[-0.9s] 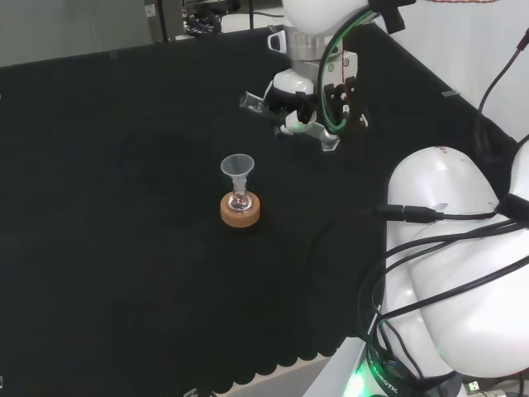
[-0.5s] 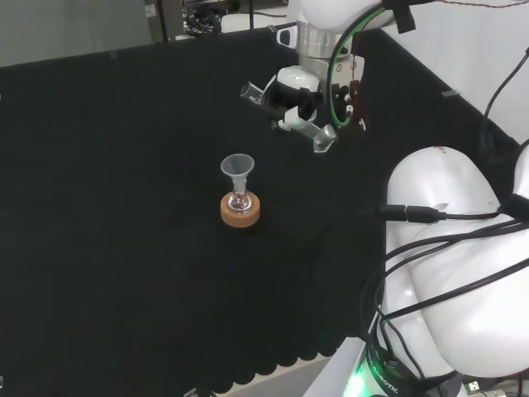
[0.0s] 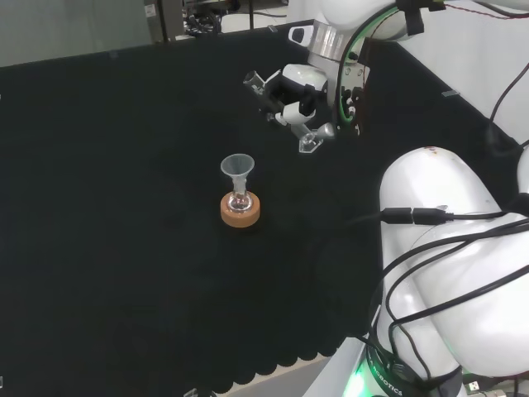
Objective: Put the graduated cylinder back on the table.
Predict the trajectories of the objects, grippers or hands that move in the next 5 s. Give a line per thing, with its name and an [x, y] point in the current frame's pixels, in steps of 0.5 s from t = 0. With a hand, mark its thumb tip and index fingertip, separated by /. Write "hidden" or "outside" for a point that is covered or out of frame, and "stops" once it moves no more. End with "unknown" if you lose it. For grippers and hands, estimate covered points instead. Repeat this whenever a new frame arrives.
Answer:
clear glass graduated cylinder: [282, 112] [272, 110] [262, 109] [256, 109] [255, 111] [255, 114] stops
white and black robot hand: [269, 117]/[262, 103] [260, 115]/[253, 100] [252, 112]/[245, 98] [247, 112]/[240, 98] [246, 114]/[240, 99] [246, 117]/[240, 101] [249, 117]/[242, 98] [253, 117]/[246, 94] [258, 113]/[251, 85] [270, 100]/[267, 68] [284, 92]/[283, 56]

